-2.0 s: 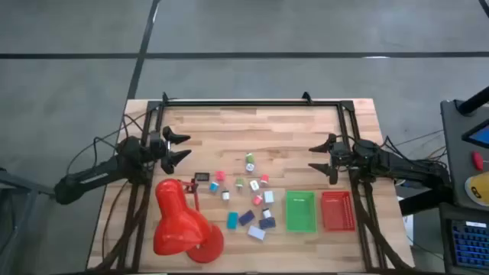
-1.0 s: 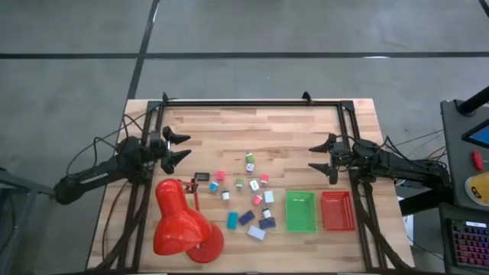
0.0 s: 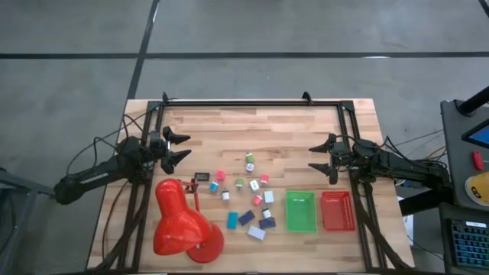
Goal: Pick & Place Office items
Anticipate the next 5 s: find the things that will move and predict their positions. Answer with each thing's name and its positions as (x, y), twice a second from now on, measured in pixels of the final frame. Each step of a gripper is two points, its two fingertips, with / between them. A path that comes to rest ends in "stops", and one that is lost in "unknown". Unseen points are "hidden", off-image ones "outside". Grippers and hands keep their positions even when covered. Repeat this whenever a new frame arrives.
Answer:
robot's right gripper: (308, 164)/(308, 151) (308, 164)/(308, 151) (308, 165)/(308, 149) (312, 156)/(312, 142) (313, 156)/(312, 141) (310, 158)/(309, 144) (305, 157)/(306, 144) (302, 158)/(303, 145) (298, 160)/(299, 148) (293, 160)/(293, 148) (283, 162)/(285, 150)

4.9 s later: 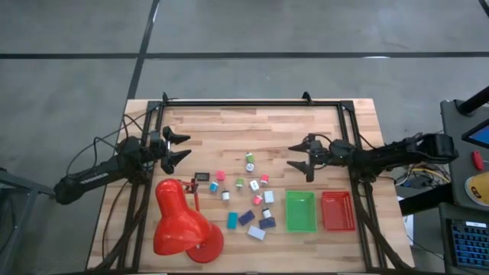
robot's right gripper: (286, 161)/(287, 149) (276, 168)/(276, 155) (270, 179)/(266, 166) (267, 183)/(261, 171) (267, 184)/(261, 173) (265, 182)/(261, 174) (261, 179)/(257, 172) (262, 179)/(258, 172) (261, 178)/(258, 170) (259, 180)/(255, 170) (258, 176)/(256, 171)

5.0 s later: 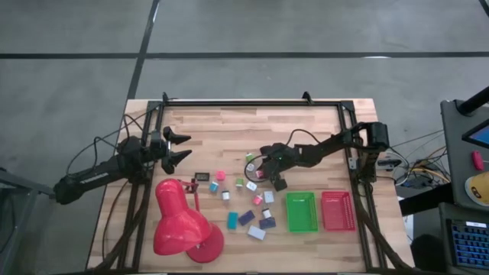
pink and white stamp: (261, 174) (265, 164) (283, 162) (295, 179) (303, 189) hidden hidden hidden hidden (305, 206) (304, 206)
robot's right gripper: (258, 176)/(256, 171) (262, 168)/(261, 162) (280, 169)/(280, 162) (297, 184)/(297, 177) (301, 201)/(300, 194) (301, 209)/(300, 202) (300, 210)/(299, 202) (301, 211)/(299, 201) (286, 193)/(285, 183) (273, 198)/(271, 189) (266, 204)/(261, 196)

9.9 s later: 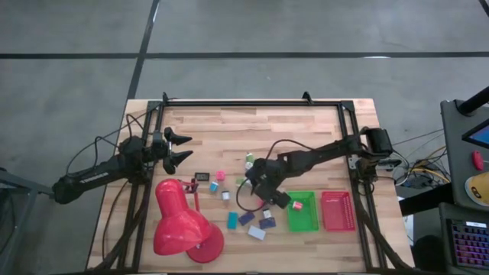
pink and white stamp: (261, 202) (261, 202) (262, 202) (261, 201) (259, 200) (258, 199) (258, 199) hidden hidden (288, 192) hidden
robot's right gripper: (261, 205)/(252, 197) (264, 206)/(254, 198) (263, 207)/(254, 199) (264, 207)/(255, 199) (262, 208)/(254, 200) (262, 206)/(255, 200) (257, 201)/(252, 197) (253, 195)/(249, 190) (268, 190)/(264, 184) (288, 200)/(287, 194) (302, 215)/(301, 208)

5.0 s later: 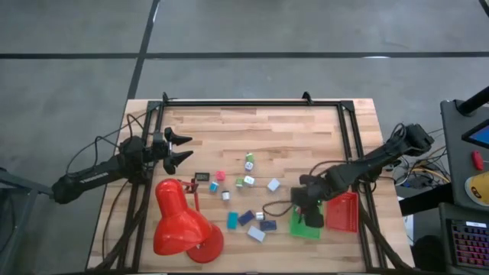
robot's right gripper: (302, 214)/(301, 207) (305, 225)/(303, 219) (304, 228)/(302, 219) (302, 230)/(300, 220) (300, 226)/(297, 216) (287, 208)/(284, 197) (280, 194)/(276, 185) (279, 188)/(274, 180) (276, 191)/(271, 183) stops

